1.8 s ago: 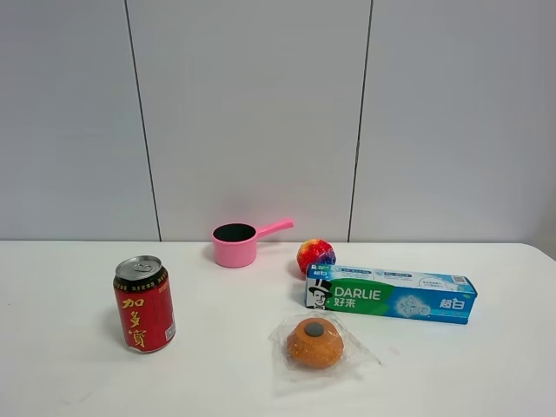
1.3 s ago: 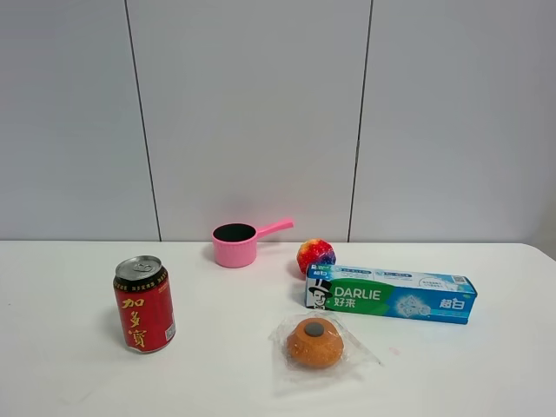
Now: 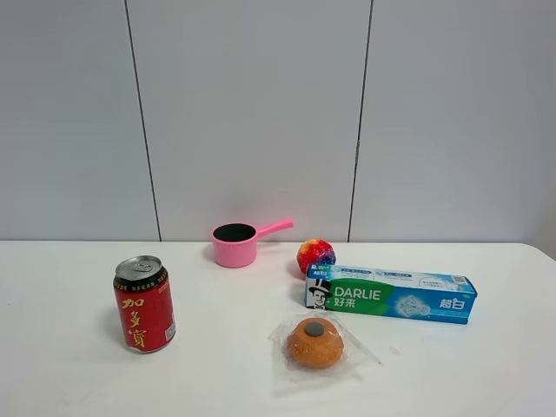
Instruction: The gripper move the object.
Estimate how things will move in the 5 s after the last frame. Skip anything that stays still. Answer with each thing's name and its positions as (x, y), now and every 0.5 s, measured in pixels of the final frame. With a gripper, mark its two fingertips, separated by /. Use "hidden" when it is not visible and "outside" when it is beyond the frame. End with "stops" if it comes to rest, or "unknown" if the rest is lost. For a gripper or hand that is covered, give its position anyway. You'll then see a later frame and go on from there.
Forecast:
blue and green toothpaste box: (391, 294) (391, 294) (391, 294) (391, 294) (391, 294) (391, 295) (392, 295) (385, 295) (338, 226) (206, 58) (143, 59)
multicolored ball: (316, 258) (316, 258) (316, 258) (316, 258) (316, 258) (316, 258) (316, 257) (319, 238) stops
black robot gripper: outside outside (428, 106)/(485, 86) (407, 241)/(428, 218) (391, 285)/(403, 264) (386, 301)/(397, 280) (381, 317)/(392, 295) (376, 314)/(386, 296) (323, 245)/(337, 231) (179, 60)/(224, 60) (114, 54)/(161, 66)

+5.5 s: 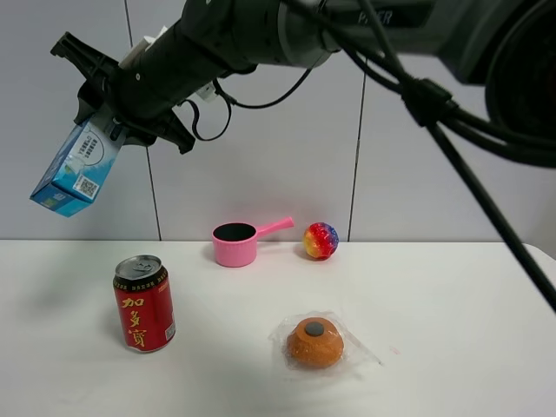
blue and green toothpaste box: (106, 129) (114, 165) (134, 208) (139, 227) (142, 238) (142, 241) (132, 262) (128, 272) stops
black robot gripper: (78, 121)/(117, 143) (91, 162)/(126, 183) (116, 206)/(146, 227) (121, 225)/(151, 246) (125, 235)/(154, 255) (125, 237)/(157, 259) (120, 230)/(165, 260) (100, 144)/(161, 166) outside outside outside

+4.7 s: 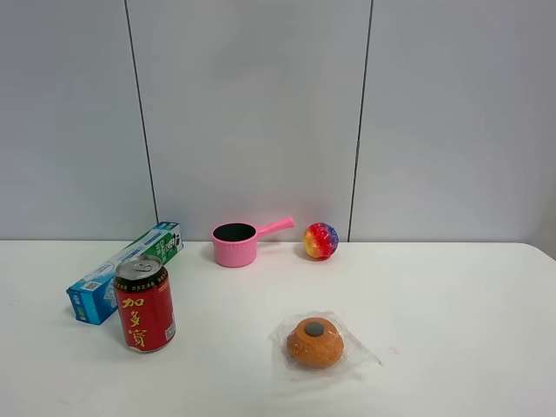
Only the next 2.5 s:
black robot gripper: outside (433, 76)/(446, 87) (540, 175)/(554, 190) outside outside outside

